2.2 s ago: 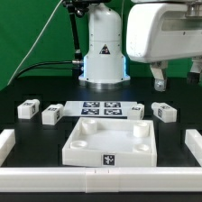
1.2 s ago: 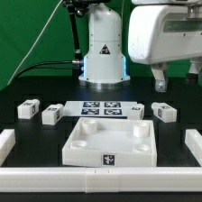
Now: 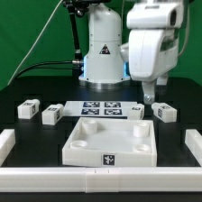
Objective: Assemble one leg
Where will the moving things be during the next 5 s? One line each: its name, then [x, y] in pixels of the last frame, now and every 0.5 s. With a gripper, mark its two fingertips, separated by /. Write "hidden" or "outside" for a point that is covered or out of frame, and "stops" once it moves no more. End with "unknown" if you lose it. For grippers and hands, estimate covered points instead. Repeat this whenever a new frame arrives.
white square tabletop: [111, 142] [111, 142] [111, 142] [111, 142] [111, 142] [111, 142] [111, 142] [112, 143] [113, 144] [137, 149] [156, 151]
gripper: [150, 105]/[157, 98] [144, 117]/[151, 110] [140, 120]/[140, 111] [134, 119]/[133, 110] [123, 128]/[123, 118] [125, 135]/[125, 125] [123, 132]/[123, 128] [123, 131]/[123, 130] [124, 131]/[124, 130] [140, 136]/[140, 134] [154, 137]/[154, 136]

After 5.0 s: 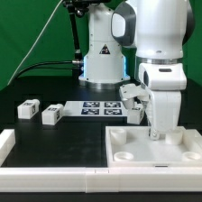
gripper: [154, 137]/[154, 136] [156, 142]/[151, 132] [156, 144]/[151, 131] [160, 128]/[157, 118] [166, 117]/[166, 108] [160, 114]/[177, 108] [164, 113]/[188, 109] [163, 113]/[187, 109] [157, 112]/[179, 109] [155, 108]/[176, 104] [151, 111]/[172, 107]

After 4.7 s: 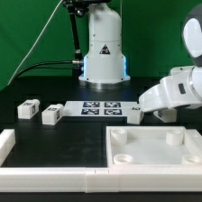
white table leg with tags: [164, 112] [164, 112] [163, 113] [163, 111] [165, 103] [166, 94] [166, 88] [166, 88] [175, 88] [174, 90] [178, 94]
gripper: [154, 110]/[175, 106] [151, 111]/[172, 107] [157, 110]/[166, 108] [157, 109]/[166, 107] [160, 89]/[170, 88] [163, 93]/[173, 92] [158, 84]/[169, 84] [158, 86]/[170, 85] [165, 86]/[179, 85] [163, 88]/[177, 87] [169, 90]/[183, 89]

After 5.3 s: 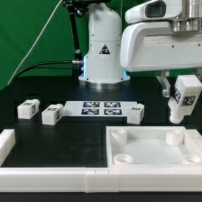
white table leg with tags: [185, 98] [196, 111] [196, 114] [197, 119] [197, 123] [197, 128] [197, 132] [197, 135] [196, 137] [194, 139] [194, 139]
gripper: [172, 97]/[188, 96] [184, 109]/[200, 108] [184, 112]/[200, 110] [183, 116]/[199, 114] [185, 121]/[200, 120] [184, 127]/[200, 126] [186, 130]/[200, 128] [186, 134]/[200, 132] [185, 135]/[200, 133] [176, 136]/outside [173, 126]/outside

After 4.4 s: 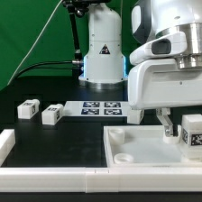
gripper: [176, 136]/outside [174, 131]/outside [172, 128]/outside [174, 128]/outside [173, 128]/outside [180, 127]/[197, 125] [185, 125]/outside [191, 124]/outside [180, 122]/outside [178, 126]/outside [181, 128]/outside

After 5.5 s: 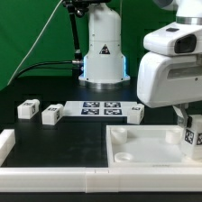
gripper: [188, 126]/outside [185, 125]/outside [187, 125]/outside [188, 123]/outside [180, 124]/outside [179, 129]/outside [184, 131]/outside [186, 129]/outside [186, 128]/outside [192, 127]/outside [182, 126]/outside

